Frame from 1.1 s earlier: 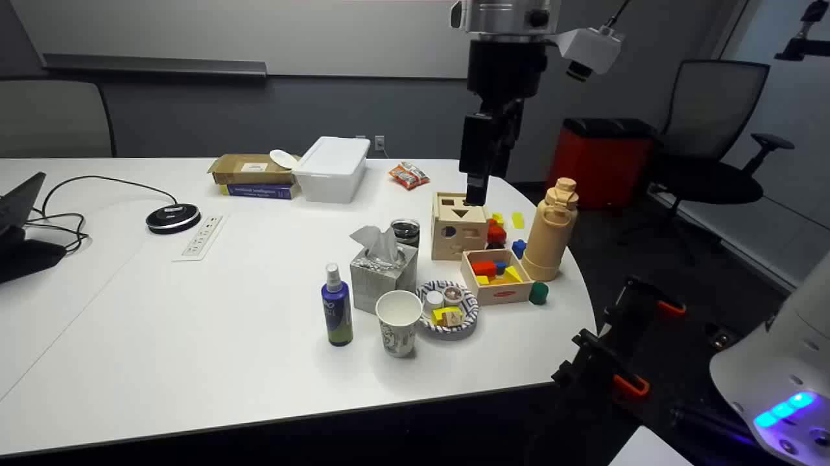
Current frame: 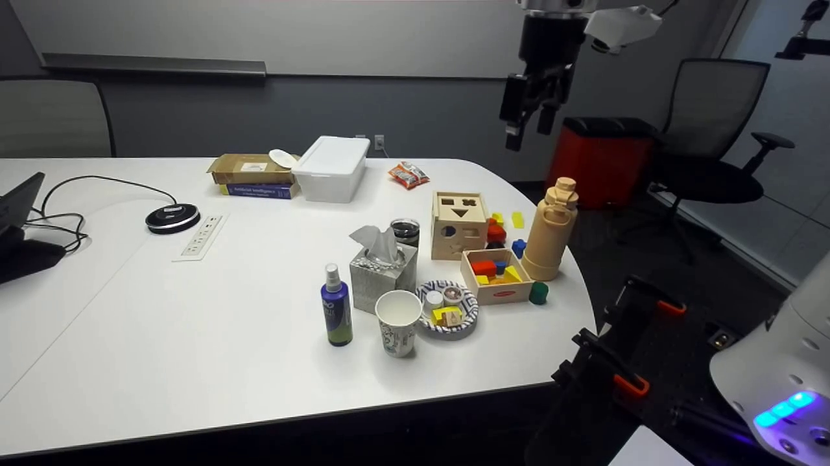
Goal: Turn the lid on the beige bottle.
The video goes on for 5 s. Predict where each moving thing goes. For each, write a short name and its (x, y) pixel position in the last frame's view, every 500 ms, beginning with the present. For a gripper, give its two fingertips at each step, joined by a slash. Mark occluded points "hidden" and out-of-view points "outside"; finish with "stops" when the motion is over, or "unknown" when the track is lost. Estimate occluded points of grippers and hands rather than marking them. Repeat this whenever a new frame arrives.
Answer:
gripper: (541, 135)/(513, 150) (615, 108)/(581, 118) (633, 137)/(597, 142) (604, 164)/(569, 166) (589, 177)/(555, 178) (584, 181)/(552, 182) (572, 182)/(556, 182) (569, 182)/(555, 182) (561, 180)/(548, 182) stops

